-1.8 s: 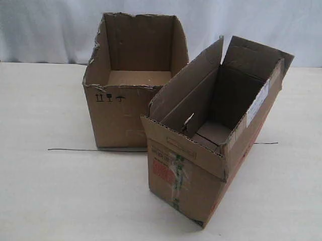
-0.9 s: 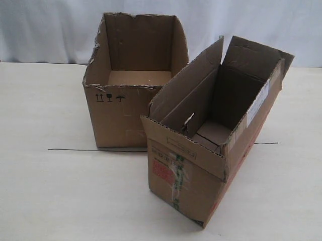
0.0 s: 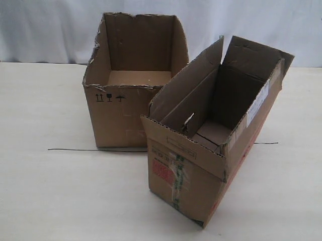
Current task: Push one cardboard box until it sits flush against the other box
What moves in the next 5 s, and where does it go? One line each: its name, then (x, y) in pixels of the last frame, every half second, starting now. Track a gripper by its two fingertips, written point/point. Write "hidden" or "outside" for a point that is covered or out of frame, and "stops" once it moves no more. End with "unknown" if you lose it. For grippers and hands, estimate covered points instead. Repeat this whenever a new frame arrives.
narrow cardboard box with green tape: (214, 130) (214, 130) (214, 130) (214, 130) (214, 130) (215, 124) (217, 118) (222, 113) (226, 102) (234, 95) (235, 93)
robot's right gripper: outside outside (314, 67)/(318, 67) (171, 117)/(173, 114) (176, 197)/(178, 193) (231, 182)/(233, 179) (229, 186)/(231, 183) (234, 152)/(236, 150) (243, 129)/(245, 127) (252, 116)/(254, 114) (245, 100)/(247, 98)

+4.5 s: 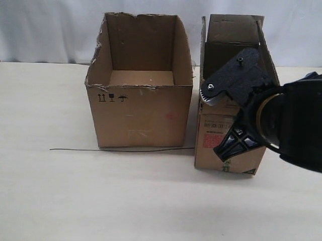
narrow cardboard box with green tape: (234, 95) (235, 93) (236, 90) (237, 88) (237, 88) (237, 88) (237, 88) (237, 86) stops
robot's right gripper: (252, 116)/(254, 114) (245, 100)/(247, 98) (263, 72)/(267, 70) outside outside (306, 101)/(308, 102) (278, 102)/(278, 103) (247, 90)/(247, 91) (253, 88)/(253, 89) (286, 96)/(286, 98) (256, 100)/(256, 101)

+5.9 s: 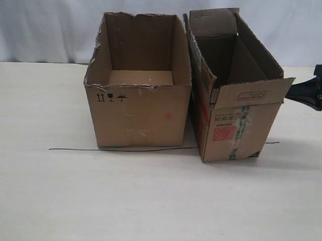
narrow cardboard box with green tape: (235, 85) (235, 85) (228, 88) (227, 88) (227, 88) (227, 88) (227, 88) (227, 87) (226, 86) stops
robot's right gripper: (285, 90)/(285, 92) (272, 103)/(272, 105) (292, 81)/(293, 82) outside outside outside (236, 145)/(239, 143) (219, 128)/(221, 127) (220, 112)/(223, 111) (214, 110)/(216, 109) (297, 24)/(300, 24)

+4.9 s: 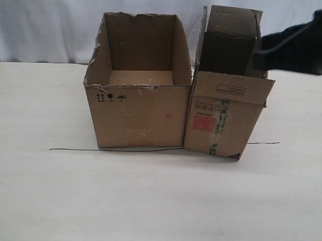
robot's right gripper: (267, 42)/(270, 41) outside (308, 77)/(310, 78) (319, 78)/(321, 78) (285, 74)/(286, 75) (249, 67)/(250, 68) (240, 65)/(241, 66) (242, 63)/(242, 65) (235, 55)/(236, 56) (244, 60)/(244, 61) (259, 66)/(260, 67)

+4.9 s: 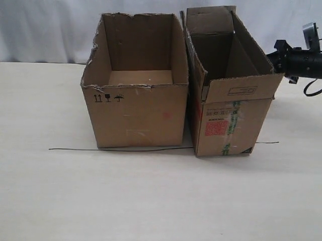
robot's right gripper: (255, 62)/(255, 63) (265, 82)/(265, 84) (261, 88)/(261, 89) (258, 91)/(259, 92) (257, 93)/(257, 94) (250, 91)/(250, 92) (297, 101)/(298, 102) (293, 123)/(294, 123) outside outside outside

